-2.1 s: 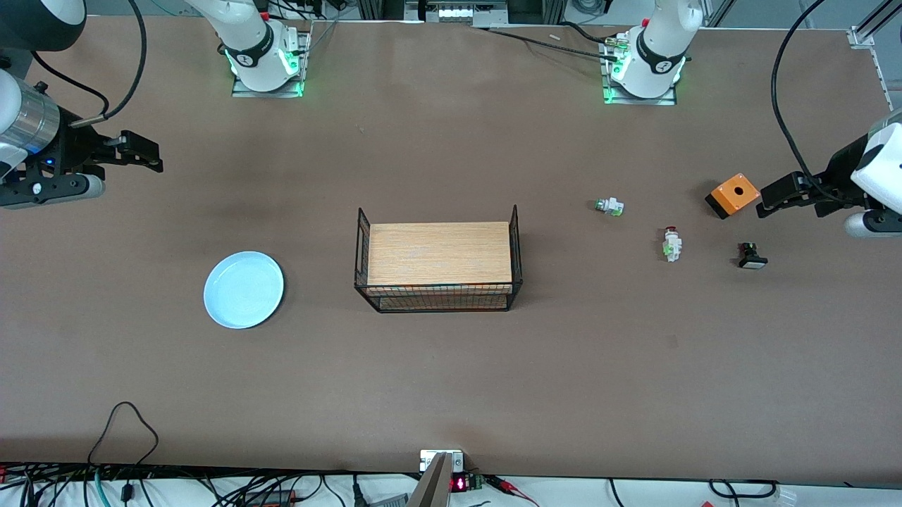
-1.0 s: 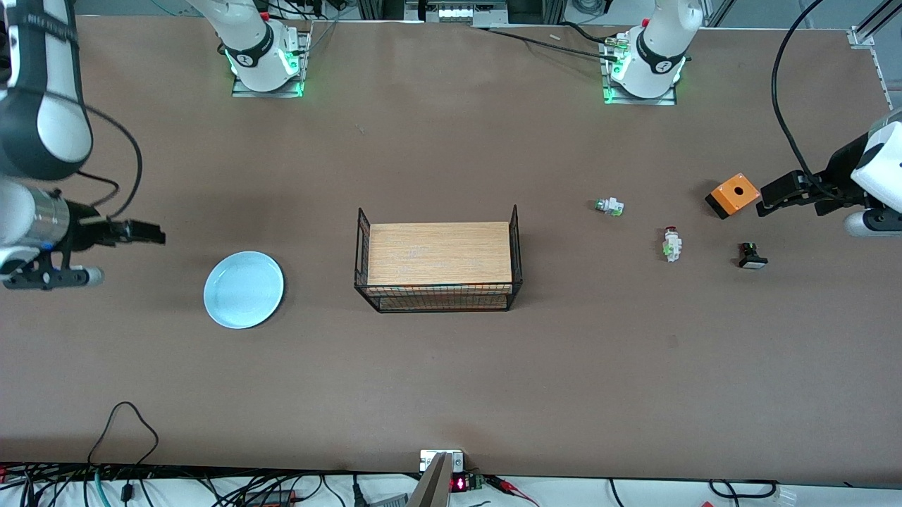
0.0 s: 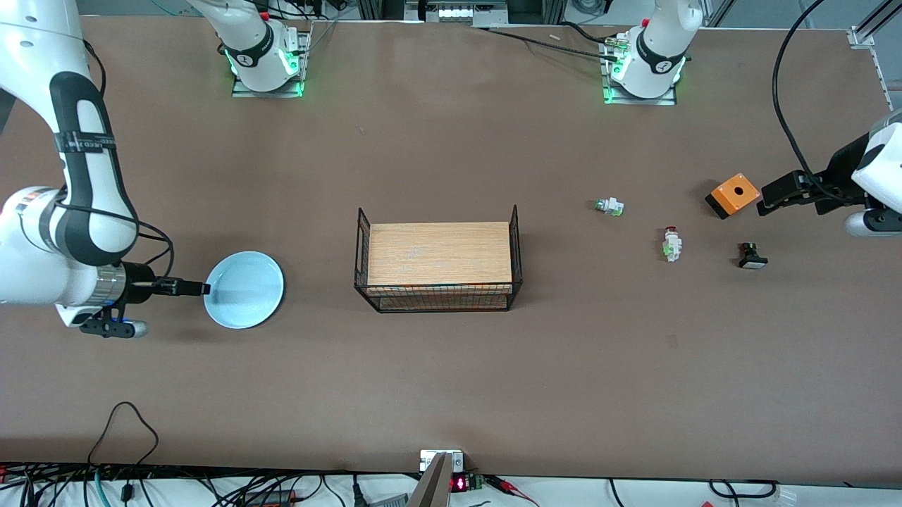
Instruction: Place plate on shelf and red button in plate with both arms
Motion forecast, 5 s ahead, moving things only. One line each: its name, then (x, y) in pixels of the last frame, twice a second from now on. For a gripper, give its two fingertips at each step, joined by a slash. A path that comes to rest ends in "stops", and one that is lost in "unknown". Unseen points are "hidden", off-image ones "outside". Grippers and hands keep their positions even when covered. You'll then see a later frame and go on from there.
light blue plate: (244, 290) (244, 290) (244, 291) (247, 297) (251, 302) (251, 284) (239, 252) (248, 219) (302, 206) (362, 214) (421, 223)
robot's left gripper: (760, 211)/(814, 210) (760, 211)/(814, 210) (754, 215)/(807, 214) (742, 222)/(793, 221) (721, 236)/(768, 235) (699, 245)/(741, 244) (684, 248)/(723, 246) (668, 247)/(705, 247) (656, 239)/(691, 241) (652, 240)/(684, 243) (664, 245)/(676, 247)
robot's right gripper: (175, 286)/(207, 289) (191, 305)/(223, 303) (197, 310)/(227, 307) (207, 308)/(219, 307) (214, 301)/(215, 301) (216, 284)/(217, 284) (197, 253)/(198, 253) (197, 220)/(197, 220) (262, 194)/(263, 194) (327, 210)/(328, 210) (374, 220)/(375, 220)

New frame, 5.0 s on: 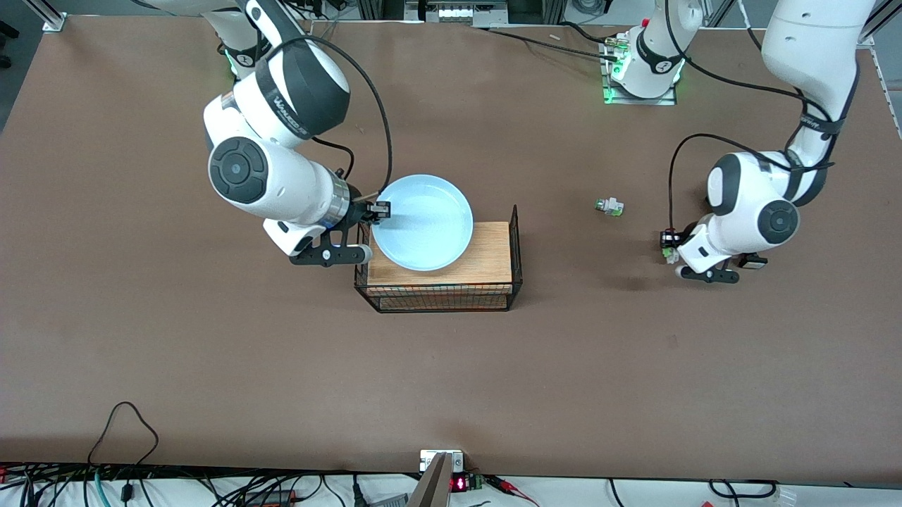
light blue plate: (421, 223) (430, 229) (439, 235) (448, 241) stops
red button with white body: (671, 245) (687, 240) (703, 236) (719, 231) (701, 224) (669, 213) (595, 186) (522, 169) hidden hidden hidden
robot's left gripper: (664, 245)/(676, 247) (684, 246)/(698, 247) (712, 230)/(728, 232) (707, 225)/(723, 228) (695, 223)/(712, 226) (657, 207)/(674, 210) (587, 183)/(604, 184) (519, 172)/(537, 174) (479, 198)/(495, 199) (458, 210)/(475, 211) (448, 224)/(463, 225)
robot's right gripper: (374, 220)/(375, 220) (390, 226)/(391, 226) (400, 234)/(401, 234) (399, 237)/(407, 236) (392, 245)/(423, 245) (378, 249)/(421, 251) (256, 242)/(303, 238) (163, 223)/(218, 214) (115, 227)/(170, 213) (127, 220)/(181, 206) (150, 211)/(204, 207)

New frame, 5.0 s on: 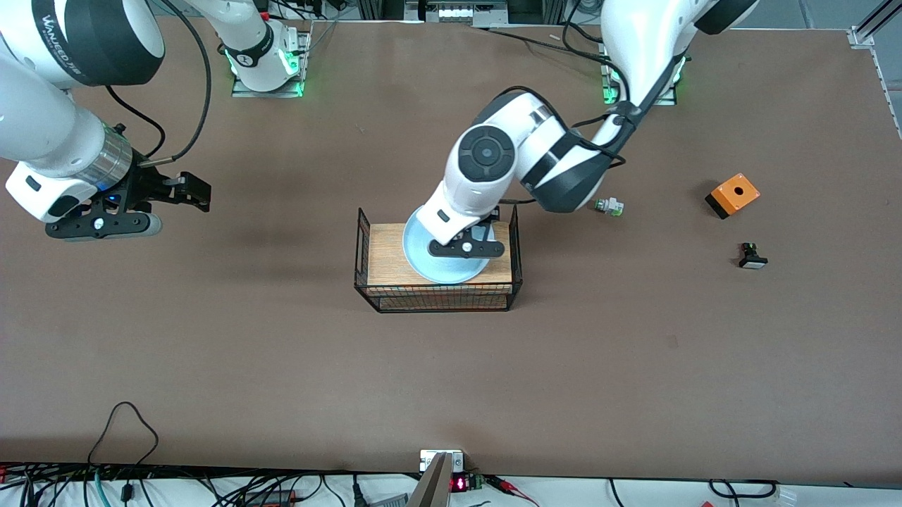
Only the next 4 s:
robot's left gripper: (448, 224)/(463, 225) (444, 236)/(463, 236) (433, 224)/(480, 226) (542, 215)/(598, 220) (682, 255)/(737, 250) (752, 257)/(805, 250) (748, 241)/(808, 240) (760, 226)/(817, 225) (768, 222)/(824, 221)
robot's right gripper: (150, 211)/(204, 207) (135, 212)/(188, 206) (134, 194)/(187, 188) stops

